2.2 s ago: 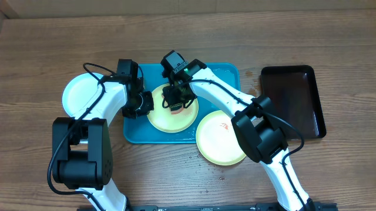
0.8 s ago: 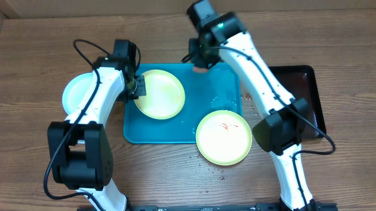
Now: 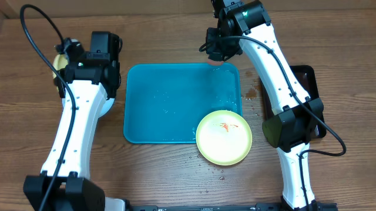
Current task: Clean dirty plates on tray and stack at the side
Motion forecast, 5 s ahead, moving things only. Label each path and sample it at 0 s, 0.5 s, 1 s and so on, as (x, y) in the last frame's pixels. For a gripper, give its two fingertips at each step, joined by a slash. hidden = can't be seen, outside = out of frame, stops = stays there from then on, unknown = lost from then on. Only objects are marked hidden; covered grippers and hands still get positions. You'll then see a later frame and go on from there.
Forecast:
yellow plate: (64, 74) (63, 81) (74, 86) (84, 91) (90, 95) stops
yellow plate: (224, 137) (224, 137) (224, 137) (224, 137) (224, 137) (224, 137) (224, 137) (224, 137) (222, 136) (206, 121) (194, 107)
robot's left gripper: (54, 85)/(54, 85) (54, 87)/(54, 87) (75, 83)/(75, 83) (64, 105)/(65, 104) (75, 104)/(87, 95) (156, 90)/(171, 88) (192, 113)/(205, 115) (193, 116)/(204, 119) (199, 126)/(200, 126) (183, 110)/(183, 110) (160, 90)/(169, 92)

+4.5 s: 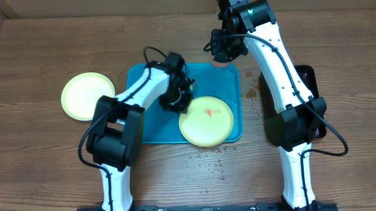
yellow plate: (206, 121) (194, 107) (191, 103) (194, 104) (194, 102) (194, 101) (194, 101) (195, 101) (197, 101) (191, 101) (176, 95)
red and dark green sponge: (220, 60) (220, 60) (220, 60) (220, 60) (218, 76) (207, 94) (198, 101) (196, 103) (209, 98) (193, 101) (229, 71)
robot's left gripper: (183, 110)/(183, 110) (160, 90)/(169, 92) (155, 105)/(171, 105) (167, 117)/(172, 116) (170, 101)/(170, 101) (169, 100)/(169, 100) (168, 100)/(168, 100) (171, 101)/(171, 101) (172, 101)/(172, 101) (168, 102)/(168, 102) (154, 96)/(154, 96)
robot's right gripper: (218, 59)/(218, 59) (218, 59)/(218, 59) (218, 59)/(218, 59) (218, 59)/(218, 59) (215, 76)/(215, 76) (203, 99)/(203, 99) (188, 96)/(188, 96) (203, 103)/(203, 103) (208, 95)/(208, 95) (188, 111)/(188, 111) (228, 67)/(228, 67)

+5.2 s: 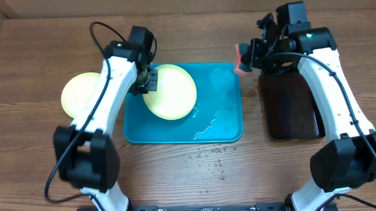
yellow plate: (170, 92) (156, 83) (159, 66) (147, 70) (133, 77) (82, 79) (85, 91) (89, 96) stops
red and dark green sponge: (243, 59) (247, 59) (247, 59) (248, 59) (248, 60) (248, 60) (248, 60) (252, 64) (286, 79) (294, 99) (291, 104)
robot's left gripper: (142, 89)/(142, 89) (132, 78)/(132, 78) (143, 65)/(143, 65) (143, 70)/(144, 70) (108, 81)/(108, 81) (56, 95)/(57, 94) (68, 110)/(68, 110) (64, 111)/(75, 102) (106, 80)/(121, 76) (125, 69)/(145, 68) (121, 70)/(150, 68)
robot's right gripper: (241, 65)/(241, 65) (244, 64)/(244, 64) (244, 64)/(244, 64) (244, 65)/(244, 65) (245, 66)/(245, 66) (245, 65)/(245, 65) (245, 66)/(245, 66) (245, 67)/(245, 67) (287, 81)/(287, 81) (291, 97)/(291, 97) (277, 109)/(298, 107)

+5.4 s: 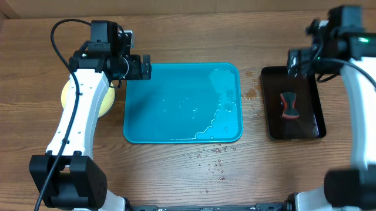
robot's left gripper: (121, 70)/(150, 68) (121, 70)/(150, 68) (121, 70)/(150, 68) (121, 69)/(150, 68) (121, 69)/(150, 68) (121, 70)/(150, 68) (121, 70)/(150, 68) (121, 70)/(150, 68) (117, 69)/(146, 69) (76, 58)/(117, 57) (98, 116)/(132, 117)
robot's right gripper: (284, 70)/(316, 66) (302, 69)/(343, 69) (306, 74)/(348, 73) (288, 103)/(328, 94) (273, 119)/(307, 111) (267, 121)/(299, 115) stops

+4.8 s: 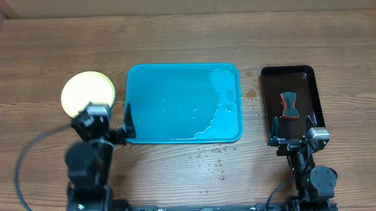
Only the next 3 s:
robot's left gripper: (92, 104)/(128, 104) (102, 123)/(135, 124) stops

